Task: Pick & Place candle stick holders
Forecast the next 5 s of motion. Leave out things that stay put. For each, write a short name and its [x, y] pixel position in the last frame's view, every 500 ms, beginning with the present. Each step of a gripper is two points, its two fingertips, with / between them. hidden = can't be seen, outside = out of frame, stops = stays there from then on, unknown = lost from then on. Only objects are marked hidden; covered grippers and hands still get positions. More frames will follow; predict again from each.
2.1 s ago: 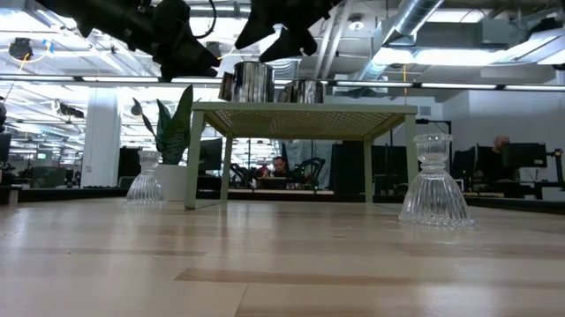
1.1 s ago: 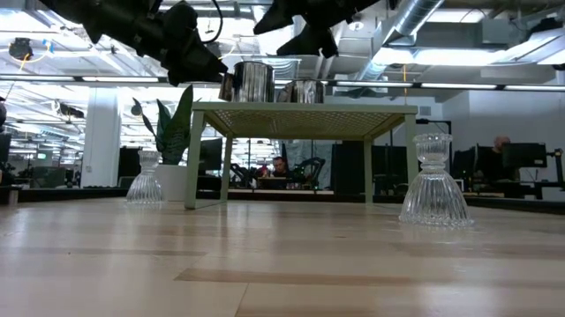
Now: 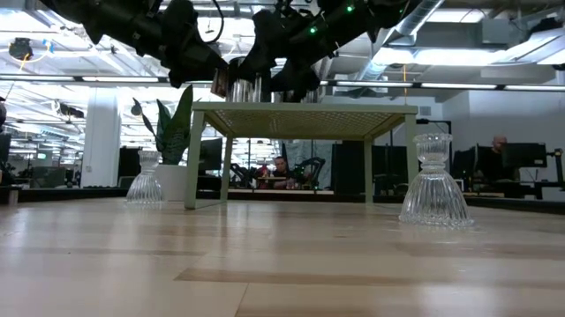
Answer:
shiny steel mug: [246, 77] [244, 68] [237, 65] [239, 65] [244, 67] [252, 63] [255, 62] [290, 61] [348, 60] [352, 82] [351, 94]
shiny steel mug: [247, 92] [237, 86] [222, 82] [230, 86] [247, 88] [253, 87] [255, 87] [255, 90] [253, 95] stops
left gripper: [230, 68]/[222, 79] [229, 52]/[219, 63] [230, 43]/[215, 58] [224, 48]/[210, 64] [226, 68]/[218, 83] [232, 71]/[227, 87] [234, 68]/[229, 86] [227, 47]/[223, 66] [214, 16]/[213, 34] stops
right gripper: [237, 76]/[264, 88] [231, 67]/[260, 84] [228, 71]/[253, 87] [235, 62]/[259, 79] [231, 54]/[263, 73] [235, 65]/[268, 78] [237, 68]/[272, 78] [274, 60]/[307, 67] [333, 46]/[365, 50] [338, 77]/[370, 81] [338, 94]/[368, 98]

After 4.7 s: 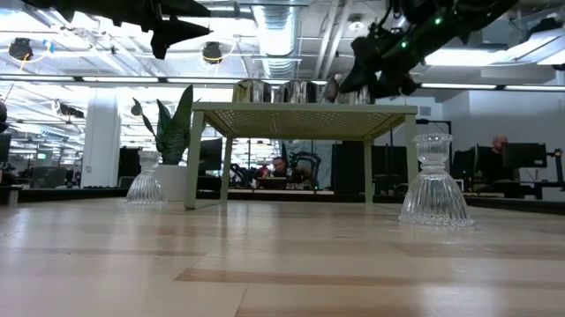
left gripper: [211, 13]/[212, 32] [211, 18]/[210, 35] [210, 32]/[205, 51] [177, 73]/[166, 83] [162, 105]/[148, 111] [154, 133]/[139, 137] [144, 149]/[132, 156] [148, 152]/[138, 160] [150, 156]/[141, 162] [158, 150]/[146, 157] [162, 154]/[151, 158]
right gripper: [339, 91]/[370, 95] [338, 97]/[367, 100] [340, 86]/[366, 92] [359, 17]/[378, 36] outside outside outside outside outside outside outside

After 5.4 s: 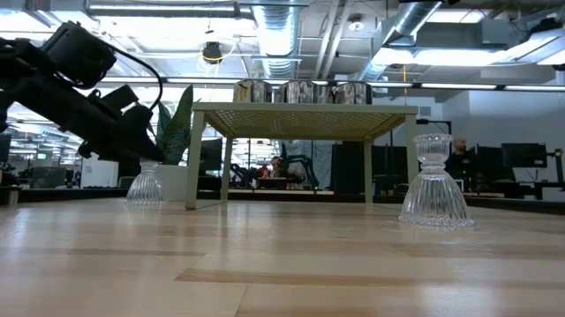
clear glass candlestick holder: [147, 178] [146, 178] [164, 158] [177, 113] [195, 64] [234, 65] [243, 82] [247, 87] stops
left gripper: [164, 158]/[154, 161] [162, 163]/[157, 165] [177, 141]/[172, 144] [190, 100]/[185, 104] [204, 50]/[196, 57] [244, 50]/[234, 59] [254, 70]/[245, 77] [255, 80]/[248, 84] [260, 82]/[251, 87] stops

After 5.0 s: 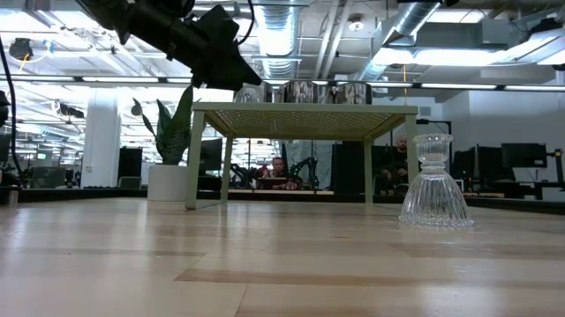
clear glass candlestick holder: [434, 181] [434, 181] [434, 181] [434, 181] [434, 181] [439, 179] [428, 163] [382, 132] [337, 102] [310, 84] [311, 86]
left gripper: [262, 83]/[251, 89] [233, 48]/[222, 64] [223, 31]/[213, 50] [213, 14]/[204, 35] [209, 7]/[200, 29] [209, 6]/[200, 28] [205, 5]/[196, 27] [197, 3]/[188, 25] [189, 1]/[180, 23] [184, 0]/[176, 22] [184, 0]/[176, 22]
right gripper: outside [409, 19]/[431, 47] [422, 84]/[445, 105] [434, 148]/[459, 163] [416, 178]/[452, 183] [398, 179]/[438, 176] [386, 162]/[419, 161] [347, 131]/[382, 131] [309, 100]/[344, 101] [290, 76]/[323, 80] [299, 62]/[326, 72]

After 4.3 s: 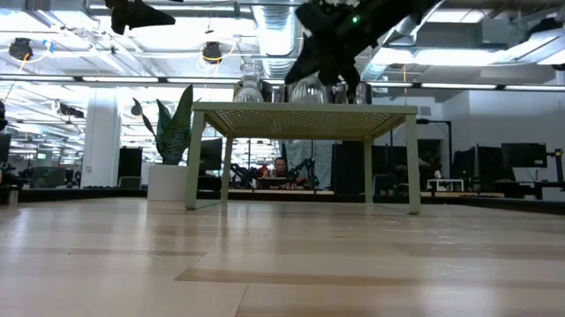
clear glass candlestick holder: [310, 84] [311, 86] [312, 87] [313, 89] [313, 89] [313, 89] [310, 91] [306, 92] [300, 92] stops
right gripper: [286, 82]/[321, 83] [295, 67]/[325, 75] [304, 53]/[328, 68] [311, 46]/[330, 64] [310, 66]/[322, 77] [309, 87]/[315, 90] [313, 72]/[317, 76] [318, 94]/[323, 97] [318, 102]/[323, 105] outside outside

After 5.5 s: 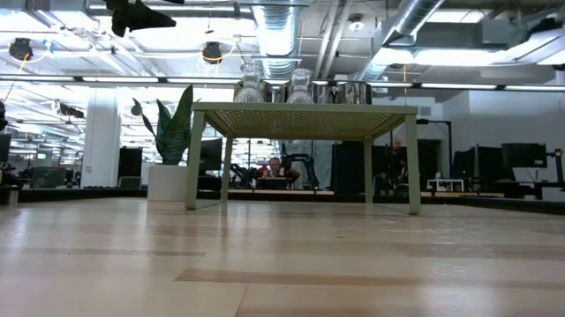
amber glass candlestick holder: hidden hidden hidden hidden hidden [540, 188] [442, 141] [415, 108] [389, 74] [367, 64] [354, 89]
right gripper: outside outside outside outside outside outside [434, 96]/[452, 121] [413, 72]/[427, 94] [391, 48]/[402, 67] [371, 47]/[382, 59] [355, 77]/[367, 81]

